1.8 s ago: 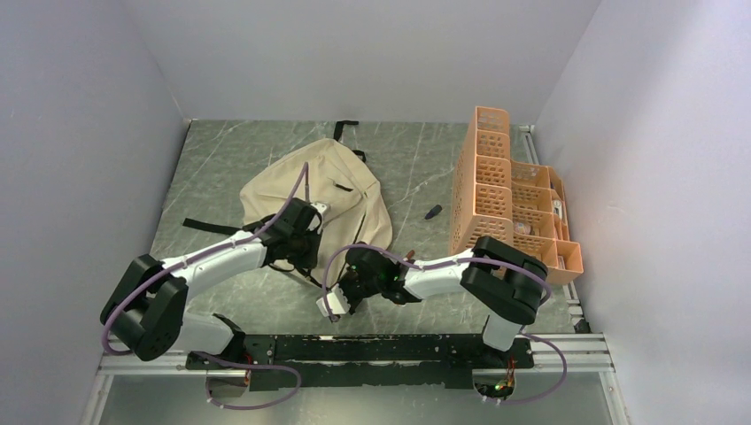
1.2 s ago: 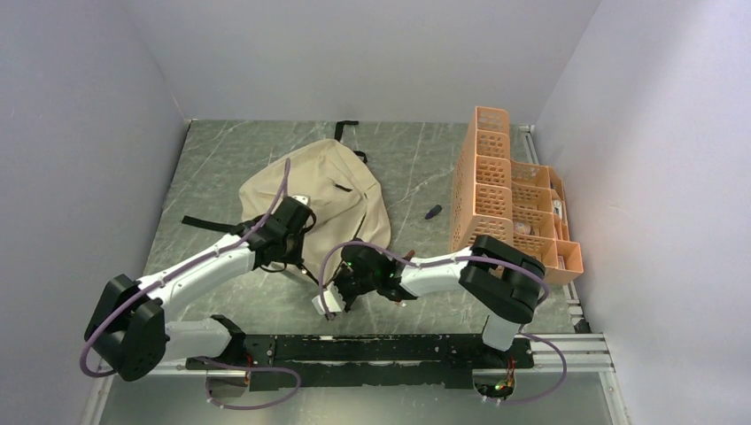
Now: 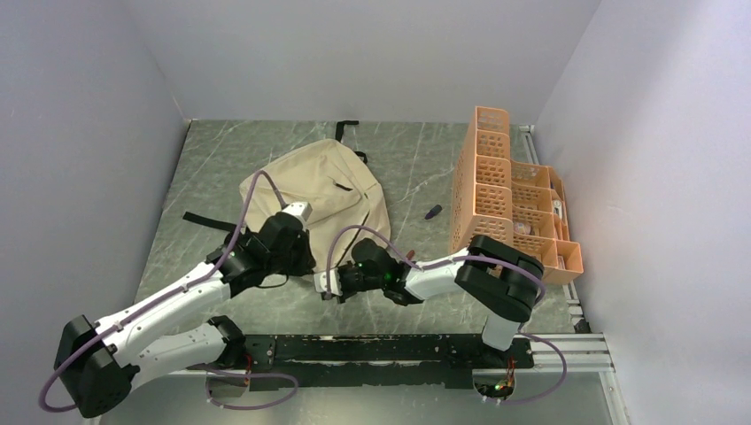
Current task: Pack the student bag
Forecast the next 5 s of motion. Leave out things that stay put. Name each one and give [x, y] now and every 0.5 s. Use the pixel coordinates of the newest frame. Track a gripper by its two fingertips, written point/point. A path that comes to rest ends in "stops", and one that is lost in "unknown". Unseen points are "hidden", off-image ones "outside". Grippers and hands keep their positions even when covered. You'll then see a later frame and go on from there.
robot's left gripper: [315, 263]/[315, 263] [326, 277]/[326, 277] [288, 243]/[288, 243] [272, 233]/[272, 233] [266, 216]/[266, 216] [275, 211]/[275, 211] [291, 245]/[292, 245] [290, 259]/[290, 259] [291, 259]/[291, 259] [306, 272]/[306, 272] [304, 257]/[304, 257]
robot's right gripper: [318, 284]/[318, 283] [321, 286]/[321, 286] [321, 287]/[320, 287] [316, 284]/[316, 284] [333, 302]/[333, 302] [325, 294]/[322, 286] [302, 271]/[302, 250] [307, 227]/[313, 218] [284, 215]/[285, 215] [281, 215]/[282, 214] [307, 219]/[314, 214]

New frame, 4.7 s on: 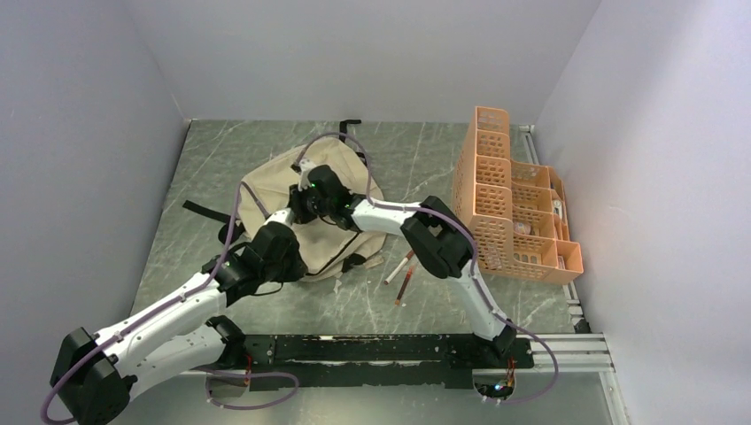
robot's left gripper: [306, 267]/[306, 267] [296, 250]/[296, 250] [296, 246]/[296, 246] [295, 245]/[295, 245] [288, 241]/[288, 241] [271, 230]/[271, 230] [262, 226]/[265, 224] [217, 177]/[239, 166] [237, 182]/[264, 171] [302, 189]/[325, 185] [320, 195]/[338, 190]
robot's right gripper: [285, 216]/[287, 215] [322, 229]/[330, 220] [309, 280]/[313, 254] [301, 274]/[304, 262] [302, 268]/[302, 268] [306, 277]/[306, 276] [305, 277]/[305, 276] [259, 277]/[259, 267] [277, 238]/[287, 223] [353, 195]/[367, 195] [350, 207]/[360, 208]

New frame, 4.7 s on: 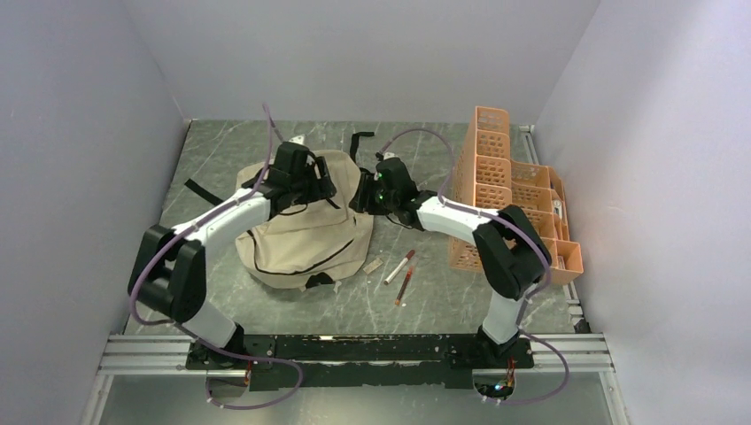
robot's left gripper: [313, 195]/[336, 190] [321, 196]/[337, 191] [326, 198]/[340, 193] [328, 202]/[339, 198] [334, 201]/[334, 201] [330, 204]/[330, 204] [331, 202]/[331, 202] [323, 198]/[323, 198] [281, 204]/[281, 204] [238, 212]/[238, 212] [223, 213]/[226, 212]
robot's right gripper: [351, 204]/[364, 205] [348, 206]/[358, 208] [348, 208]/[358, 209] [349, 211]/[359, 213] [348, 212]/[359, 214] [341, 198]/[353, 201] [335, 199]/[345, 202] [339, 199]/[339, 199] stops

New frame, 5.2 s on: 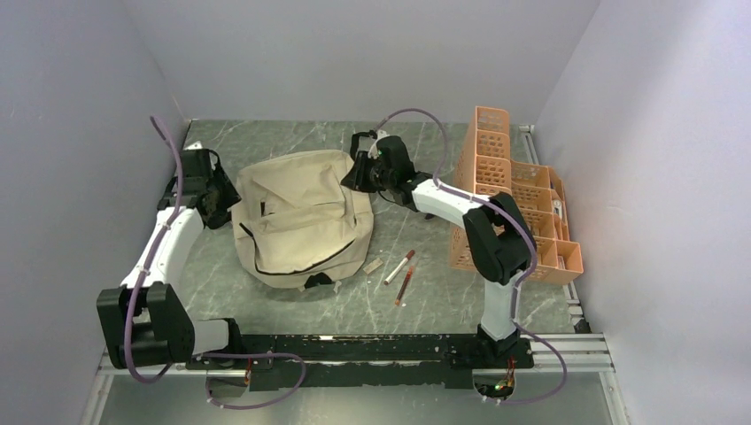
robot's left gripper: [223, 204]/[236, 197] [266, 197]/[278, 194] [272, 203]/[283, 200] [282, 206]/[292, 203] [289, 227]/[304, 218] [292, 223]/[304, 213] [294, 214]/[294, 213] [293, 202]/[293, 202] [295, 193]/[295, 192] stops
robot's right gripper: [342, 183]/[347, 184] [306, 193]/[309, 192] [305, 210]/[308, 208] [311, 239]/[314, 237] [311, 238]/[314, 236] [311, 238]/[315, 236] [311, 238]/[315, 236] [316, 236]/[320, 234] [316, 230]/[322, 227] [317, 223]/[326, 206] [304, 211]/[310, 193]

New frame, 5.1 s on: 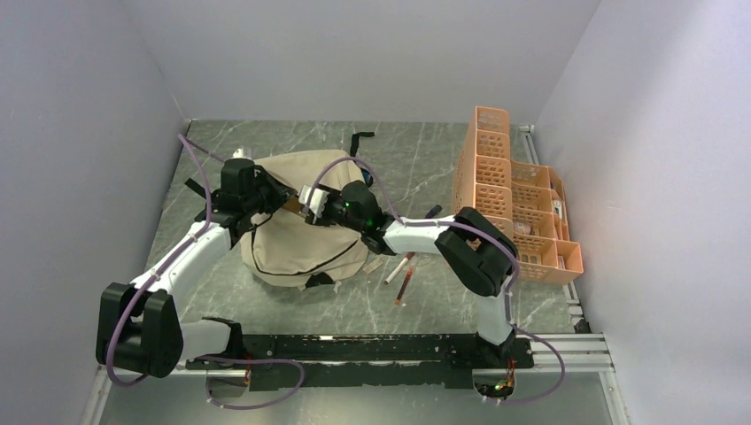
robot's left gripper: [295, 191]/[295, 191] [295, 192]/[305, 183] [297, 195]/[311, 177] [295, 197]/[313, 181] [273, 183]/[297, 180] [285, 194]/[303, 179] [304, 199]/[309, 177] [306, 193]/[308, 182] [304, 184]/[304, 184] [284, 179]/[284, 179] [266, 174]/[266, 174]
robot's right gripper: [306, 208]/[311, 192] [313, 188]/[313, 188] [311, 189]/[311, 189] [310, 188]/[310, 188] [310, 189]/[310, 189] [310, 189]/[310, 189] [310, 189]/[311, 189] [311, 189]/[311, 189] [310, 194]/[314, 187] [330, 177]/[341, 169] [380, 179]/[395, 179]

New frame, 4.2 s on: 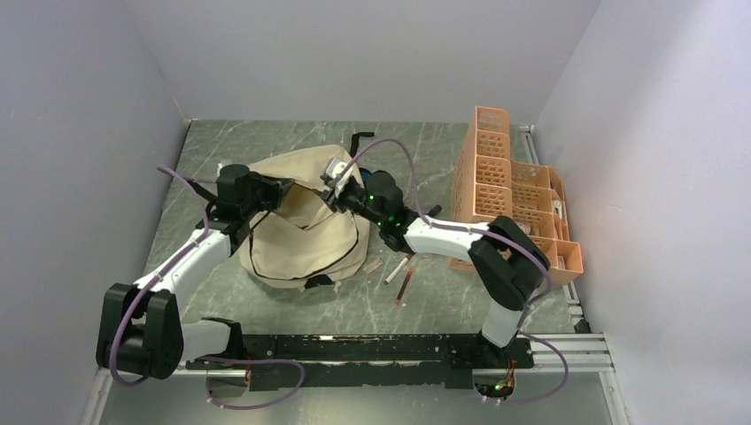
black marker with blue cap: [363, 187] [362, 187] [362, 188] [361, 189] [365, 188] [373, 195] [373, 203] [331, 203] [297, 208] [289, 205] hidden
robot's left gripper: [291, 180]/[291, 180] [276, 177]/[276, 177] [260, 175]/[260, 174] [254, 177]/[254, 177] [256, 176]/[257, 176] [270, 172]/[270, 172] [280, 167]/[280, 167] stops
robot's right gripper: [313, 189]/[320, 177] [357, 171]/[371, 167] [374, 187]/[390, 188] [360, 191]/[377, 193] [357, 187]/[373, 188] [373, 194]/[379, 193] [379, 204]/[385, 203] [317, 210]/[320, 204] [286, 213]/[286, 206] [282, 202]/[282, 195] [283, 185]/[282, 178]

